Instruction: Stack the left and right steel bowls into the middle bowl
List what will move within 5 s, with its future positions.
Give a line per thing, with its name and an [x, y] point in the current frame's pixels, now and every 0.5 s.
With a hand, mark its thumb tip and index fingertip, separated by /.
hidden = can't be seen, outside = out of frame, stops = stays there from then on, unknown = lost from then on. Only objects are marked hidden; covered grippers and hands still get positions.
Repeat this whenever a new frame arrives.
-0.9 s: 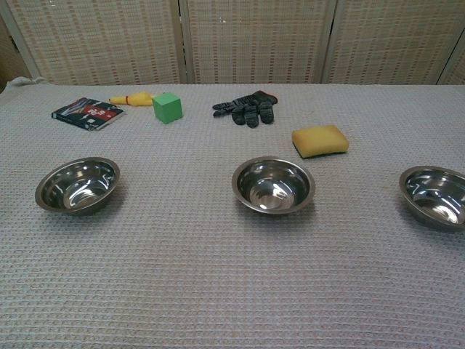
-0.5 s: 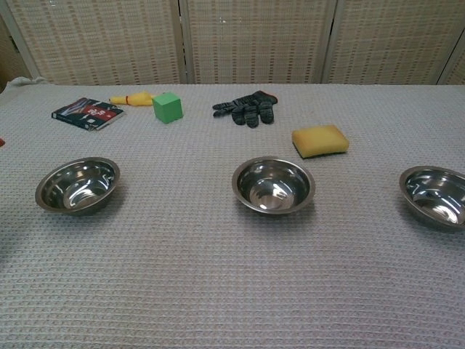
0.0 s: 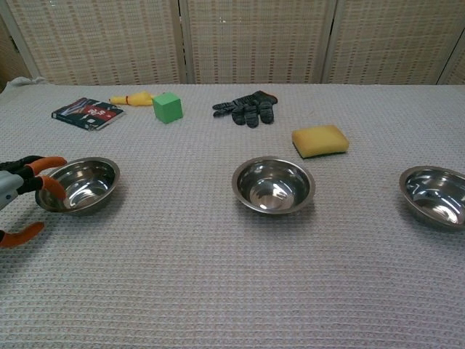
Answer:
steel bowl: [78, 186] [78, 164] [150, 140] [240, 157] [263, 174] [278, 184] stops
steel bowl: [442, 198] [442, 198] [442, 198] [442, 198] [442, 198] [442, 198] [442, 198] [435, 190] [386, 154] [298, 155] [276, 182]
left robot hand: [44, 225]/[64, 197] [75, 198]/[73, 190] [143, 174]/[141, 165] [226, 189]/[227, 181] [240, 189]/[254, 172] [189, 191]/[212, 160] [92, 189]/[117, 150] [78, 178]/[102, 148] [67, 173]/[90, 146] [49, 166]/[71, 139] [43, 169]/[66, 141]
right robot hand: outside outside outside outside outside outside [464, 233]/[461, 193] [460, 218]/[456, 209] [420, 158]/[413, 153] [333, 161]/[322, 142] [335, 202]/[302, 127]

